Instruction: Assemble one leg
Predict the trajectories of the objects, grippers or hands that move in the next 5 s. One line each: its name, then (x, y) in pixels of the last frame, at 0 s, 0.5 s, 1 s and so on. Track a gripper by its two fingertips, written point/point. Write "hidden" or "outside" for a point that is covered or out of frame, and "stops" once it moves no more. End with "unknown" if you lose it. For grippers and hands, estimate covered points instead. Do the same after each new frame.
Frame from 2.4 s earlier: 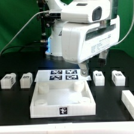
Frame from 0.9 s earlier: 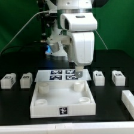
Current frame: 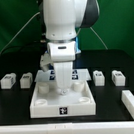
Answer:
white square tabletop: (63, 99) (62, 99) (62, 100) (62, 100) (75, 102) (96, 106) (100, 109) (101, 110) stops
gripper: (63, 92)/(62, 83) (67, 91)/(67, 85) (67, 88)/(67, 87) (67, 88)/(67, 87) (74, 89)/(74, 88) (98, 95)/(98, 94) (100, 97)/(99, 95) (100, 100)/(98, 92) (101, 102)/(97, 90) (101, 103)/(97, 90) (100, 87)/(102, 77)

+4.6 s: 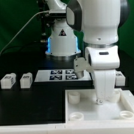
white table leg with tags: (119, 78) (119, 78) (119, 78) (119, 78) (119, 78) (119, 78) (119, 78) (119, 78) (120, 78) (120, 78) (117, 62)
gripper: (100, 102)/(97, 90) (100, 84)/(107, 75) (106, 79)/(123, 73) (110, 77)/(131, 74) (114, 73)/outside (114, 73)/(133, 71) (111, 76)/(130, 74) (113, 76)/(125, 75) (115, 76)/(123, 76) (115, 76)/(123, 76) (116, 66)/(125, 64)

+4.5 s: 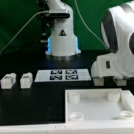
white table leg with tags: (120, 78) (117, 62) (114, 47) (115, 45) (123, 46) (133, 49) (133, 58) (133, 73) (129, 84) (125, 94) (128, 96)
gripper: (115, 76)/(123, 76) (116, 66)/(125, 64) (108, 48)/(118, 46) (110, 47)/(120, 46) (116, 49)/(127, 47) (128, 52)/outside (126, 55)/outside (128, 72)/outside (121, 87)/(133, 85) (117, 96)/(130, 94) (121, 97)/(133, 96)

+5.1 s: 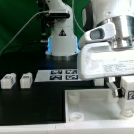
white table leg with tags: (129, 96) (128, 97) (128, 99) stops
gripper: (121, 98)/(133, 96) (119, 102)/(132, 101) (121, 102)/(133, 101) (114, 103)/outside (113, 103)/outside (114, 96)/outside (113, 91)/outside (114, 95)/outside (117, 96)/outside (122, 96)/outside (124, 95)/outside

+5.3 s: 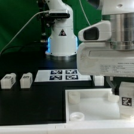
gripper: (121, 95)/outside (119, 94)/(131, 98) (125, 92)/(129, 98) (125, 90)/(133, 101) (121, 92)/outside (116, 95)/outside (124, 95)/outside (126, 94)/outside (132, 95)/(133, 100) (126, 93)/outside (120, 95)/outside

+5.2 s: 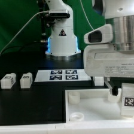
white table leg with tags: (129, 101) (128, 101) (128, 102) (128, 102) (128, 102) (128, 102) (128, 102) (127, 102) (127, 103) (128, 103) (128, 103)
gripper: (118, 96)/outside (125, 96)/outside (125, 96)/outside (130, 96)/(132, 101) (122, 95)/outside (117, 98)/outside (121, 100)/outside (121, 99)/(133, 101) (122, 97)/(127, 102) (122, 96)/(128, 104) (120, 96)/outside

